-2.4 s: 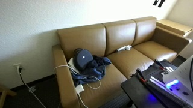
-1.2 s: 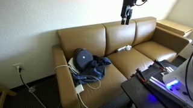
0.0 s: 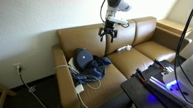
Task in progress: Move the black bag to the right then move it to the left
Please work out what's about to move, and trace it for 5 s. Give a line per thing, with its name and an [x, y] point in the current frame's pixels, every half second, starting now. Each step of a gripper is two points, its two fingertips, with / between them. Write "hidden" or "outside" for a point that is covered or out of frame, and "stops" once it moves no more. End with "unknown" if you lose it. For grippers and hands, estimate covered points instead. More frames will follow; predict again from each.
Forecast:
gripper: [111, 42]/[102, 41] [103, 47]/[94, 44] [96, 47]/[88, 43] [96, 48]/[89, 44] [88, 49]/[84, 44] [83, 50]/[80, 44] [82, 50]/[80, 44] [79, 53]/[77, 46] [78, 54]/[74, 47] [79, 51]/[74, 45] [79, 50]/[74, 44]

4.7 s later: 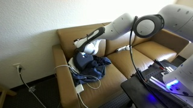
black bag: [83, 60] [83, 60] [83, 60] [83, 59] [84, 57] [86, 50] [88, 44] [97, 41] [112, 40] [122, 42] [120, 46]
gripper: [79, 51]/[74, 44] [77, 49]/[72, 42] [78, 48]/[74, 42] [79, 48]/[78, 45] [79, 48]/[78, 47] [79, 45]/[79, 45] [80, 33]/[80, 33] [94, 25]/[93, 25] [111, 28]/[111, 28] [123, 32]/[123, 32] [124, 37]/[124, 37]

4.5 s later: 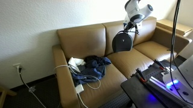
black bag: [122, 43] [119, 46] [116, 50] [114, 50] [114, 50] [114, 51] [113, 51] stops
gripper: [124, 32]/[124, 32] [124, 38]/[124, 37] [118, 43]/[118, 43] [116, 41]/[116, 41] [115, 43]/[115, 42] [113, 44]/[114, 40] [110, 44]/[112, 39] [108, 45]/[111, 41] [108, 46]/[110, 42] [112, 43]/[112, 39] [115, 32]/[113, 27]

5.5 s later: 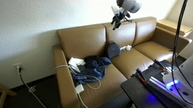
gripper: [114, 29]/[112, 24] [114, 30]/[112, 24] [107, 41]/[108, 36] [110, 42]/[110, 36] [114, 41]/[114, 36] [112, 42]/[113, 36] [111, 43]/[112, 37] [111, 42]/[112, 36] [112, 42]/[113, 36] [112, 41]/[113, 38] [112, 41]/[112, 40]

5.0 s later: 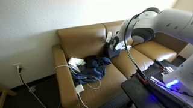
black bag: [113, 50] [111, 48] [110, 45] [102, 38] [91, 43] [89, 53] [89, 54] [87, 51] [84, 54] [81, 60] [81, 61]
gripper: [112, 41]/[112, 40] [113, 41]/[113, 41] [110, 35]/[110, 35] [103, 25]/[103, 25] [88, 31]/[88, 31] [85, 39]/[84, 39] [83, 42]/[83, 41] [83, 37]/[82, 37] [79, 43]/[79, 43] [77, 47]/[77, 47] [76, 47]/[76, 47]

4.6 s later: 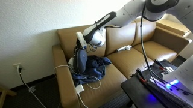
black bag: [81, 61] [81, 61] [82, 61] [82, 61] [84, 60] [85, 60] [85, 62] [84, 61] [83, 61] [85, 62] [85, 62]
gripper: [76, 48]/[76, 48] [77, 47]/[77, 46] [77, 49]/[77, 48] [77, 49]/[77, 48] [80, 51]/[77, 47] [82, 49]/[77, 44] [81, 52]/[77, 47] [78, 52]/[74, 45] [76, 50]/[71, 43] [82, 51]/[77, 44] [83, 50]/[79, 43]

